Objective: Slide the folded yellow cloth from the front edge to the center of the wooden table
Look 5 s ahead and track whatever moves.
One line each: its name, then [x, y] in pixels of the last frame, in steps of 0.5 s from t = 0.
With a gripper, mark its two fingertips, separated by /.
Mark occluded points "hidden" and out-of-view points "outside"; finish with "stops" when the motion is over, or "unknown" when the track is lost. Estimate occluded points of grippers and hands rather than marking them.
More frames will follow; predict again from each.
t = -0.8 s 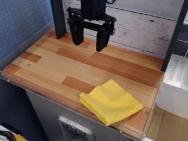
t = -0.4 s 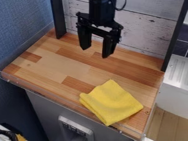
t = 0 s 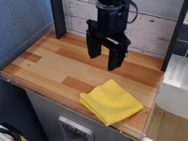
folded yellow cloth: [111, 102] [111, 102] [111, 102] [111, 102] [110, 98] [109, 94] [108, 89] [107, 85] [106, 80] [105, 75] [104, 73]
black robot gripper: [93, 58]/[110, 70] [105, 68]/[116, 81] [113, 84]/[118, 90] [116, 98]/[118, 100] [113, 97]/[115, 98] [109, 92]/[111, 94] [105, 87]/[108, 89] [105, 81]/[111, 83] [106, 74]/[118, 77] [108, 66]/[125, 71] [110, 63]/[132, 69]

